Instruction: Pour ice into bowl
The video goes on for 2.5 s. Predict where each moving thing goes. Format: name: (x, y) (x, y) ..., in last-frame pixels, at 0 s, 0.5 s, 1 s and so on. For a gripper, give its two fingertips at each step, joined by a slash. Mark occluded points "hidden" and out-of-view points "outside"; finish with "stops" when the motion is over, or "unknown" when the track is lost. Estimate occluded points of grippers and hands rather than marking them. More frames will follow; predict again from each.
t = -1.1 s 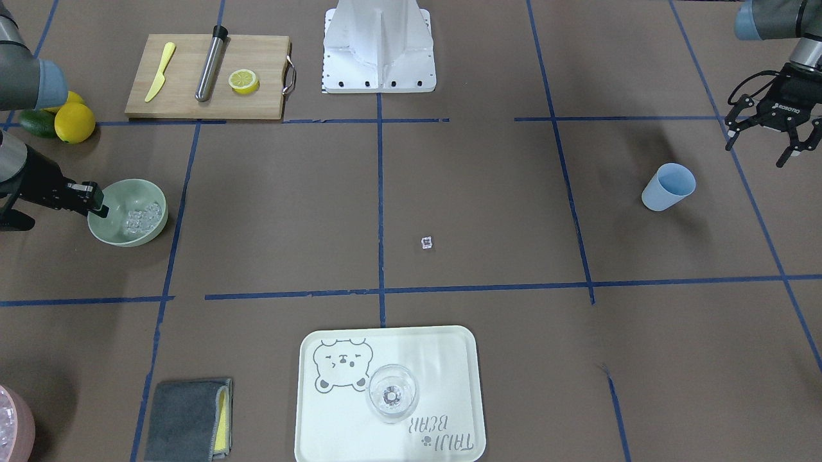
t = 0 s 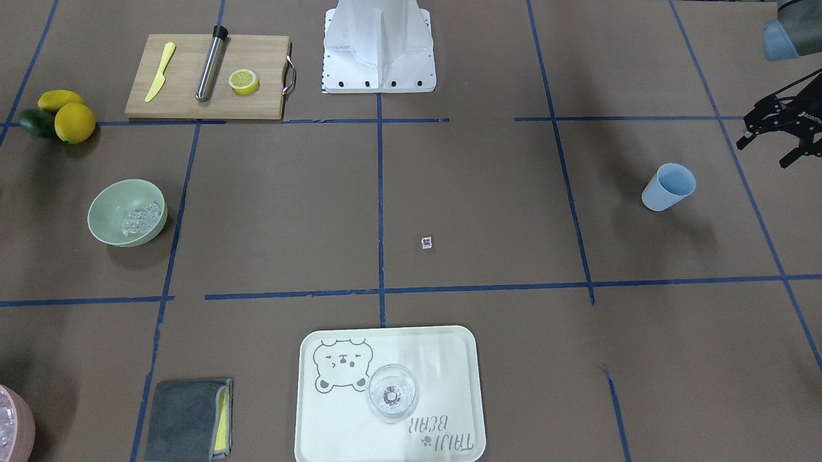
robot's left gripper: (780, 164)/(740, 147) (800, 179)/(756, 163) outside/(819, 173) outside outside outside

